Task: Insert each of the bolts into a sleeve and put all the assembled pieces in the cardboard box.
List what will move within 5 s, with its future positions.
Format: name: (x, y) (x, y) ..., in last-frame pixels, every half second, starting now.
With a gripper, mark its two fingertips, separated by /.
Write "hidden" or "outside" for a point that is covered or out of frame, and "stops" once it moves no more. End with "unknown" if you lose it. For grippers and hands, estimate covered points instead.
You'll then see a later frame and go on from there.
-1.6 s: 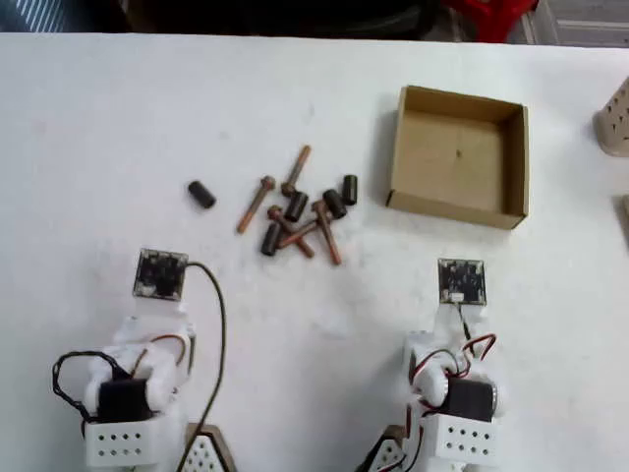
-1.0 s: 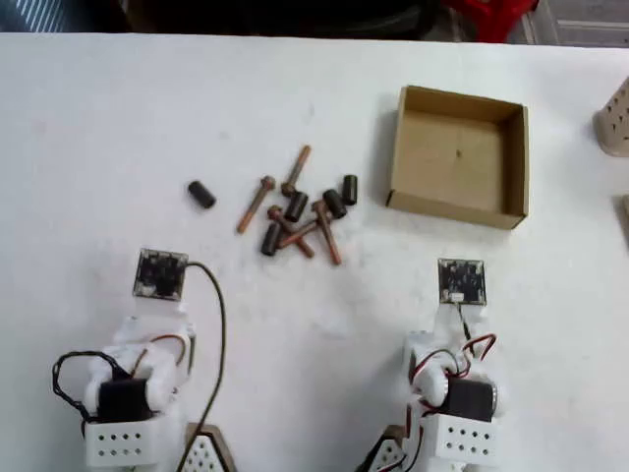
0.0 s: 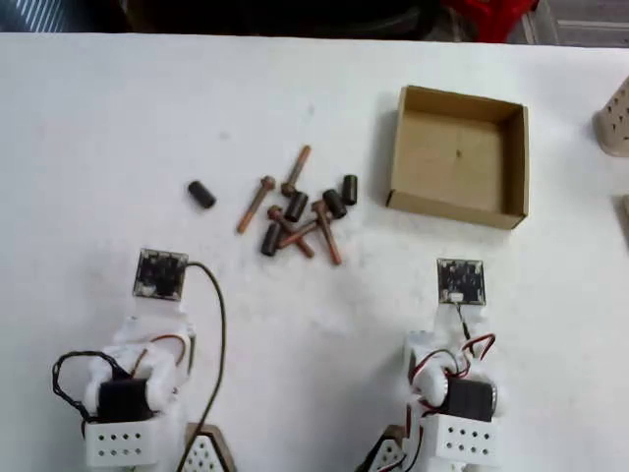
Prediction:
left gripper: (160, 332)/(170, 333) (144, 298)/(155, 298) (127, 264)/(140, 262) (118, 261)/(133, 256) (112, 265)/(128, 257) (106, 268)/(125, 258) (106, 268)/(125, 257) (106, 268)/(126, 257) (107, 268)/(127, 258) (108, 269)/(128, 259) (111, 268)/(132, 257)
right gripper: (432, 344)/(442, 344) (439, 345)/(449, 346) (446, 346)/(456, 348) (432, 330)/(443, 330) (413, 309)/(425, 307) (388, 289)/(402, 284) (337, 268)/(355, 263) (286, 247)/(309, 242) (266, 239)/(292, 236) stops

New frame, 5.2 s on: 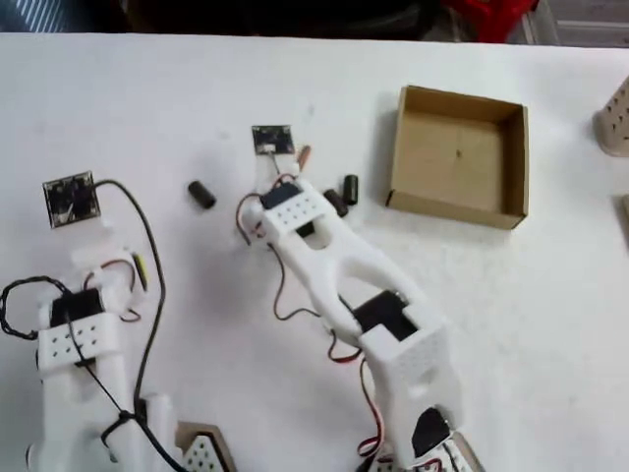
black sleeve: hidden hidden hidden hidden (347, 219) (332, 225) (330, 257) (364, 282) (386, 289) hidden hidden
left gripper: (113, 267)/(135, 257) (122, 265)/(144, 258) (131, 263)/(152, 260) (166, 245)/(190, 244) (202, 228)/(227, 229) (228, 214)/(254, 219) (226, 215)/(252, 221) (215, 222)/(240, 227) (209, 225)/(235, 230) stops
right gripper: (268, 236)/(285, 238) (295, 247)/(312, 247) (321, 259)/(338, 256) (328, 244)/(345, 241) (335, 229)/(353, 226) (323, 228)/(341, 224) (322, 261)/(340, 257) (355, 287)/(374, 283) (379, 297)/(397, 292) (400, 294)/(418, 291) (411, 294)/(429, 291)

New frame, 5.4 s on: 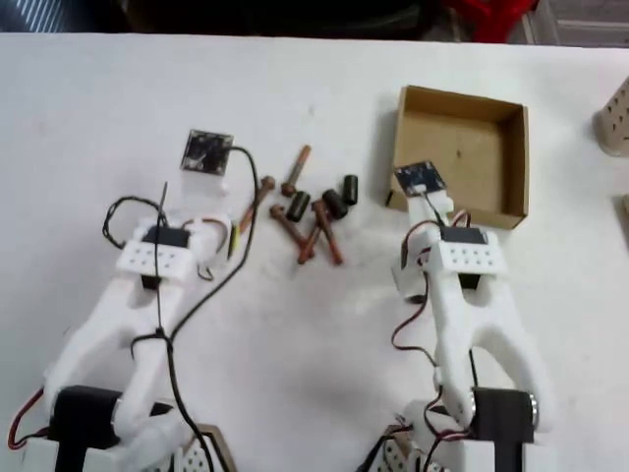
left gripper: (209, 225)/(235, 230) (209, 225)/(235, 230) (209, 223)/(235, 227) (209, 222)/(235, 226) (209, 222)/(235, 226) (209, 222)/(235, 226) (209, 222)/(235, 226) (210, 222)/(235, 226) (211, 219)/(236, 224) (220, 206)/(246, 213) (240, 192)/(264, 202)

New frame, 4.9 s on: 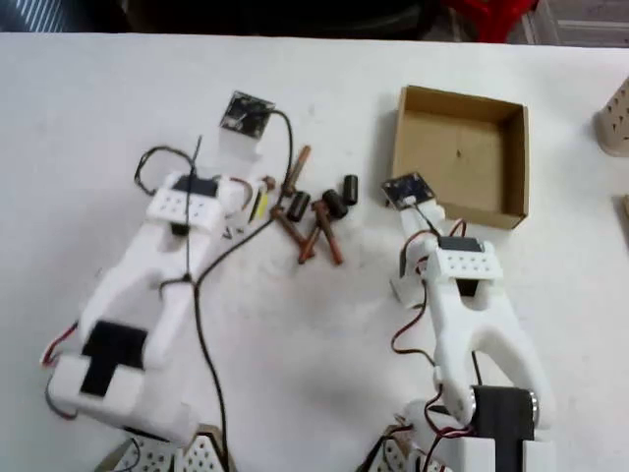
black sleeve: hidden hidden hidden hidden hidden hidden (295, 261) (286, 232) (272, 204) (269, 216) hidden
copper-colored bolt: (255, 205) (255, 205) (255, 205) (255, 203) (241, 202) (216, 206) (191, 228) (191, 228) (192, 230) (205, 191) (222, 176)
left gripper: (239, 192)/(263, 202) (244, 192)/(269, 202) (249, 193)/(274, 202) (250, 193)/(274, 202) (237, 191)/(258, 197) (215, 191)/(233, 195) (191, 207)/(205, 210) (191, 208)/(206, 211) (192, 209)/(206, 211) (200, 180)/(215, 181) (214, 170)/(230, 171)
right gripper: (414, 302)/(430, 293) (414, 302)/(430, 293) (414, 303)/(430, 294) (412, 303)/(429, 295) (389, 300)/(405, 291) (346, 292)/(360, 282) (287, 268)/(304, 258) (275, 236)/(296, 230) (260, 206)/(284, 200) (257, 218)/(280, 209) (256, 224)/(279, 214)

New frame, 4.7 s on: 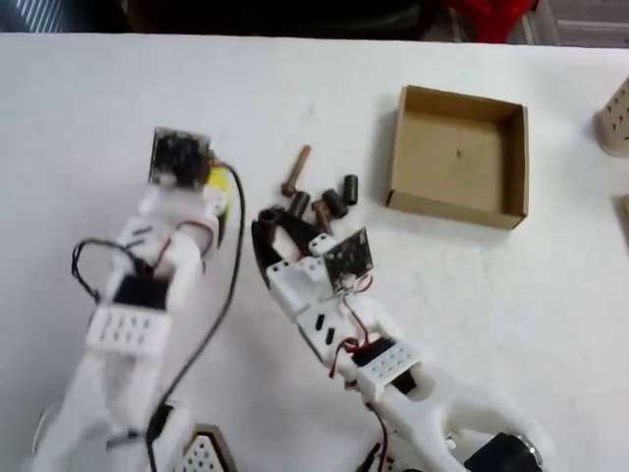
black sleeve: (267, 220) hidden hidden hidden hidden hidden hidden hidden hidden (272, 229) (308, 217)
copper-colored bolt: (210, 175) (229, 176) (248, 177) (266, 178) (269, 182) (264, 181) (266, 185) (273, 189) (272, 200) (273, 213) (309, 206)
left gripper: (203, 168)/(218, 169) (221, 171)/(238, 172) (238, 175)/(257, 174) (255, 178)/(277, 177) (258, 180)/(281, 182) (253, 179)/(276, 180) (257, 183)/(279, 185) (264, 187)/(285, 189) (261, 188)/(305, 194) (254, 207)/(292, 217) (195, 210)/(230, 214)
right gripper: (255, 223)/(278, 213) (256, 224)/(279, 215) (257, 225)/(280, 216) (258, 226)/(281, 217) (258, 226)/(281, 217) (258, 226)/(281, 217) (259, 226)/(282, 217) (260, 226)/(283, 217) (259, 230)/(282, 221) (259, 233)/(282, 224) (296, 219)/(318, 213)

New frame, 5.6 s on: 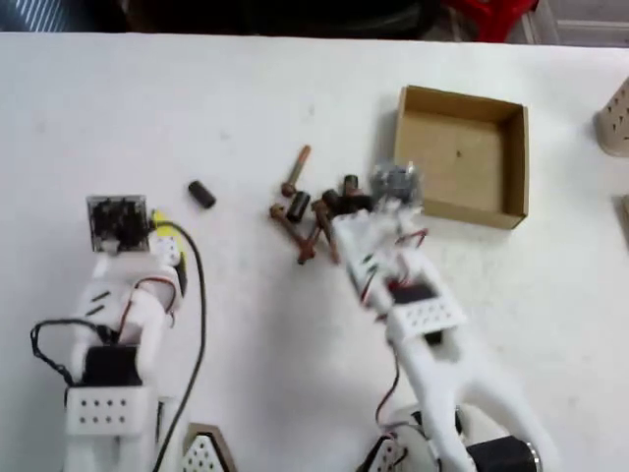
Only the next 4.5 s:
black sleeve: (351, 203) hidden hidden hidden (466, 178) hidden (455, 171) stops
copper-colored bolt: (351, 198) (450, 161) (476, 148) (477, 164) (465, 179) hidden (455, 175) stops
left gripper: (126, 213)/(156, 210) (149, 265)/(180, 264) (155, 277)/(187, 279) stops
right gripper: (340, 203)/(362, 200) (444, 162)/(464, 162) (469, 147)/(487, 150) (471, 160)/(492, 164) (461, 163)/(493, 166) (425, 175)/(455, 170) (370, 186)/(398, 177) (341, 195)/(367, 185) (340, 197)/(363, 189) (340, 197)/(360, 190)

